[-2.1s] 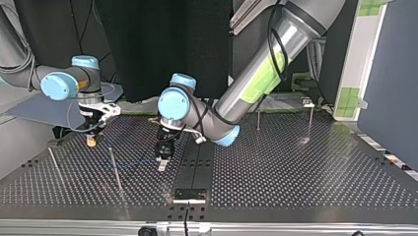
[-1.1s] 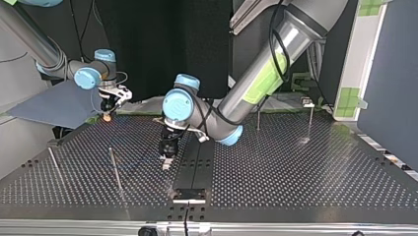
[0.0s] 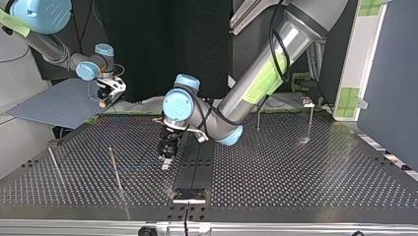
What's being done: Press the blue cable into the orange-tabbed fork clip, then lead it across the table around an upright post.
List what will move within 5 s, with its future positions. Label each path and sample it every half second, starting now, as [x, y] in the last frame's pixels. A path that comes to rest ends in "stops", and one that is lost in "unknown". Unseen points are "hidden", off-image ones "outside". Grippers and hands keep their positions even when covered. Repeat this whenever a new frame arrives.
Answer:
robot's left gripper: [164, 164] [163, 163] [166, 159] [162, 158] [163, 155] [156, 145] [149, 135] [146, 135] [137, 133] [133, 135] [131, 140]

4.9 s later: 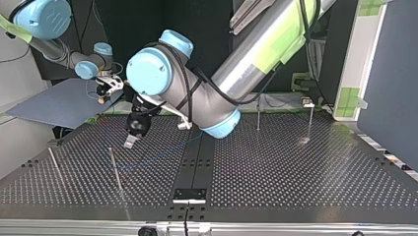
robot's left gripper: [131, 140] [128, 144] [121, 139] [128, 141] [144, 140] [157, 150] [162, 149] [167, 138] [173, 126] [181, 114] [191, 98]

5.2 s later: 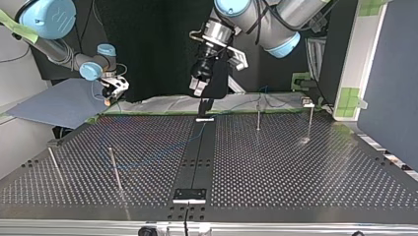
robot's left gripper: [195, 92] [207, 77] [226, 74] [239, 67] [242, 61] [240, 66] stops

